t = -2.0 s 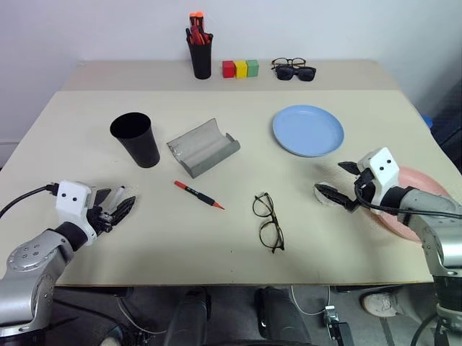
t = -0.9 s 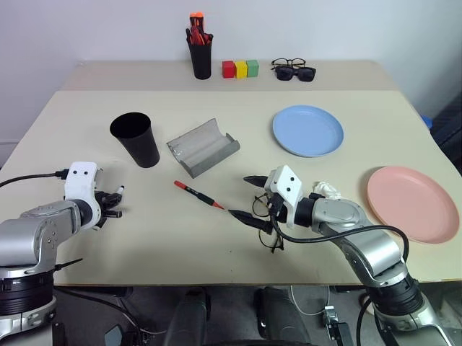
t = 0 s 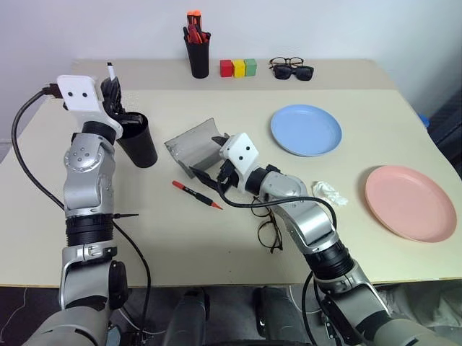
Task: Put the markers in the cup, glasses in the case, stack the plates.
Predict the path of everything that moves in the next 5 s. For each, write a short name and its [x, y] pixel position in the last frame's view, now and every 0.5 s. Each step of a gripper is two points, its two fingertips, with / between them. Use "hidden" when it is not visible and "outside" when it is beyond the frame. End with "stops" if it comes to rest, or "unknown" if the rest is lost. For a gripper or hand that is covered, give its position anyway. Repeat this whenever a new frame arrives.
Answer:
white marker: [114, 82] hidden hidden hidden [141, 143] [141, 143] [141, 143] hidden hidden hidden hidden
red and black marker: [199, 195] [199, 195] [199, 197] [199, 198] [200, 179] hidden hidden [144, 141] stops
grey glasses case: [200, 149] [200, 149] [200, 149] [200, 149] [200, 149] [200, 149] [200, 149] [200, 149] [202, 149] [211, 154] [215, 170]
left gripper: [109, 78]/[116, 76] [108, 71]/[134, 72] [144, 115]/[162, 117] [180, 160]/[191, 162] [214, 170]/[219, 173] [168, 138]/[181, 140] [121, 105]/[144, 107] [126, 97]/[150, 103] [206, 154]/[220, 171] [213, 165]/[217, 172] [209, 167]/[213, 186]
right gripper: [189, 167]/[212, 138] [198, 164]/[219, 135] [210, 176]/[230, 146] [223, 187]/[241, 157] [234, 197]/[250, 167] [226, 195]/[242, 165] [218, 194]/[234, 163] [220, 193]/[236, 161] [239, 191]/[255, 159] [245, 198]/[262, 168] [256, 215]/[274, 195]

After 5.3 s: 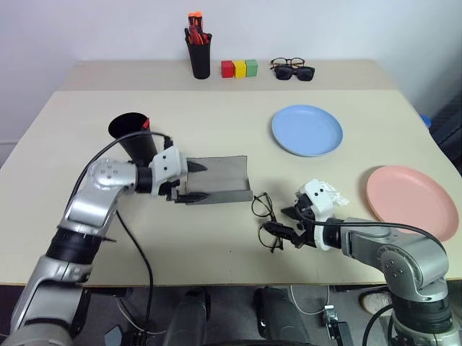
grey glasses case: [218, 180] [206, 179] [201, 179] [204, 182] [207, 186] [204, 193] [199, 201] [201, 206] stops
tortoiseshell glasses: [269, 222] [272, 200] [211, 175] [200, 179] [206, 190] hidden hidden hidden hidden hidden hidden
blue plate: [306, 130] [306, 130] [306, 130] [306, 130] [306, 130] [306, 130] [306, 130] [321, 132] [359, 134] [398, 169] [417, 203]
crumpled white tissue: [330, 194] hidden hidden hidden hidden hidden [330, 194] [332, 195] [336, 196] [332, 195] [341, 184]
left gripper: [207, 169]/[210, 195] [172, 179]/[185, 201] [139, 191]/[158, 207] [162, 168]/[176, 179] [199, 136]/[205, 143] [213, 150]/[218, 157] [204, 173]/[208, 181] [206, 180]/[211, 188] [223, 169]/[228, 177] [239, 163]/[244, 171] [235, 169]/[240, 177]
right gripper: [262, 226]/[281, 210] [272, 198]/[276, 194] [213, 171]/[217, 167] [202, 175]/[208, 163] [208, 186]/[216, 163] [236, 183]/[246, 160] [256, 171]/[269, 152] [291, 159]/[303, 147] [332, 164]/[338, 154] [348, 185]/[359, 172] [343, 193]/[355, 182]

